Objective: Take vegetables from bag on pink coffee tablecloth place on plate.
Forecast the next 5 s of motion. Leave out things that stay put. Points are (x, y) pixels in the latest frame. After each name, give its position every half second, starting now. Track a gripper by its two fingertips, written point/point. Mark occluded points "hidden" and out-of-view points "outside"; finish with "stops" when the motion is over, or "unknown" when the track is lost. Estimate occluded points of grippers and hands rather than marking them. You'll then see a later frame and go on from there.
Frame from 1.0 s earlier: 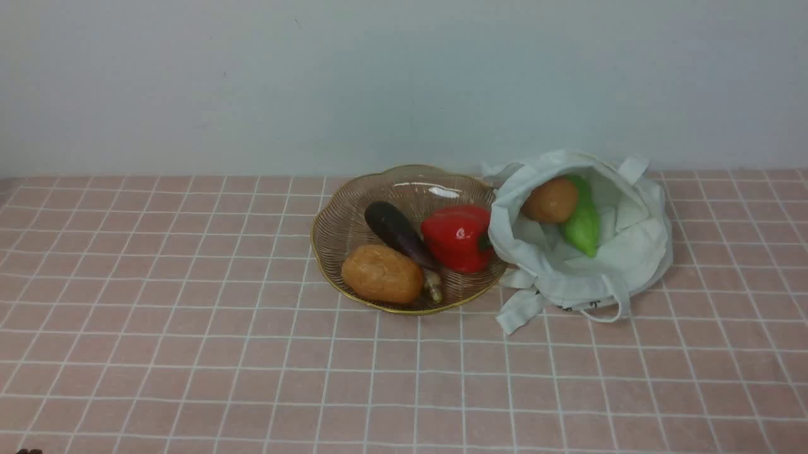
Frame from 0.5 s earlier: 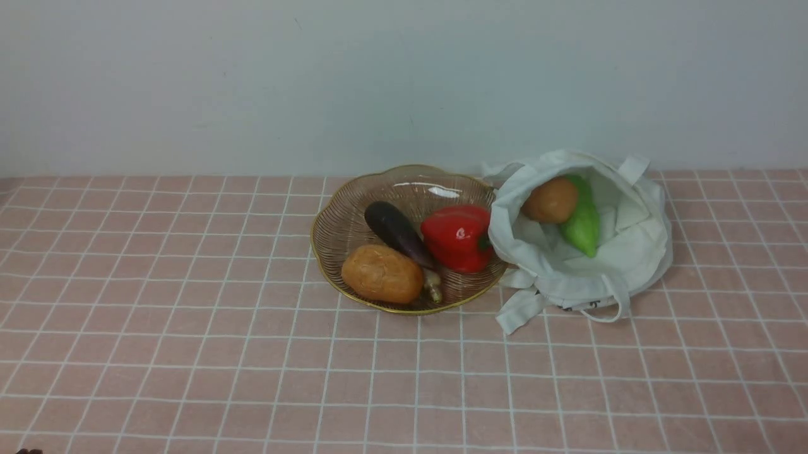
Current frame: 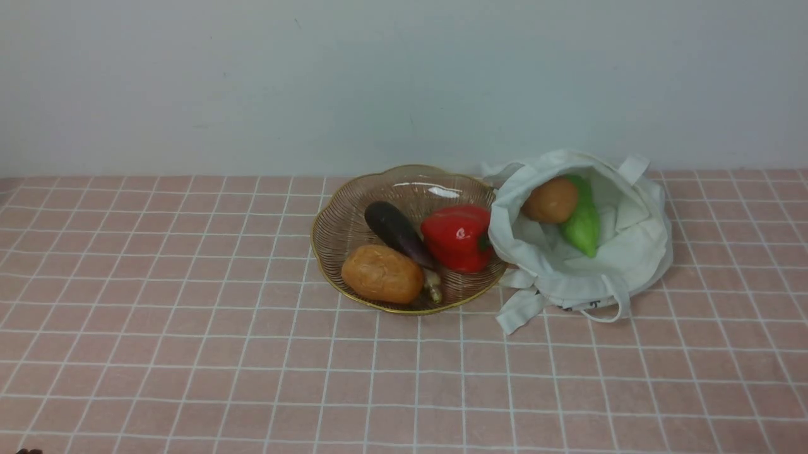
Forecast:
brown potato: (549, 201) (549, 201) (549, 201) (549, 201) (549, 201) (549, 201) (549, 201) (605, 188) (441, 184) (417, 208) (417, 230)
robot's right gripper: outside outside outside (722, 305)/(723, 305) (585, 231)/(594, 229) (541, 197)/(585, 190) (537, 207)/(572, 201) (602, 197)/(645, 187) (446, 201)/(485, 186) (412, 209)/(449, 199) (408, 217)/(457, 204)

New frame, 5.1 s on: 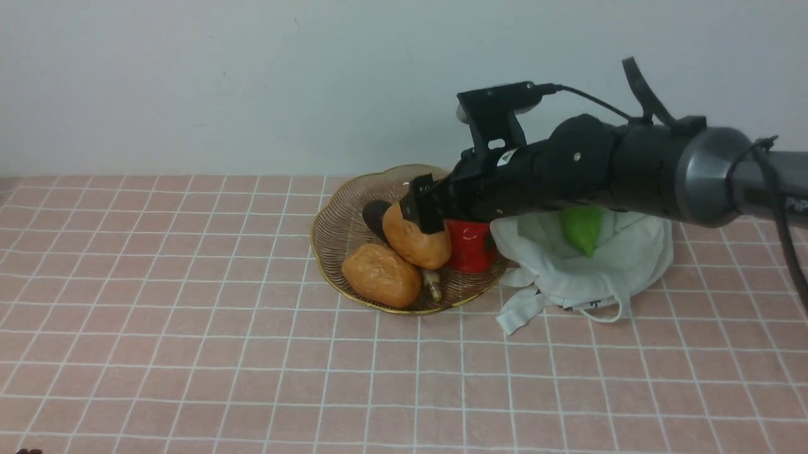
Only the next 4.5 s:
robot's right gripper: (407, 208)/(457, 194) (460, 36)/(507, 9) outside outside outside (756, 344)/(756, 344) outside outside outside outside

